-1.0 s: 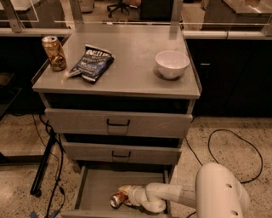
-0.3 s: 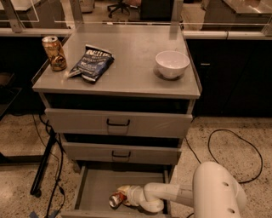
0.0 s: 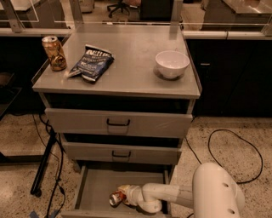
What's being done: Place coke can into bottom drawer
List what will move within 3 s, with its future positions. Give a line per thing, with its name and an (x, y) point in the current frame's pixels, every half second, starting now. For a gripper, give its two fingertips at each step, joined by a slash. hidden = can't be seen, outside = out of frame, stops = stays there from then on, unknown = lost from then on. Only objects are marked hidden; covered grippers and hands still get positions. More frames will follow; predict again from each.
red coke can: (119, 198) (119, 198) (118, 199) (117, 201) (116, 202) (115, 202) (113, 203)
robot gripper: (118, 189)/(122, 202) (118, 190)/(122, 203) (117, 191)/(122, 204) (116, 192)/(122, 204) (116, 193)/(122, 205) (115, 190)/(121, 206) (114, 184)/(120, 210)

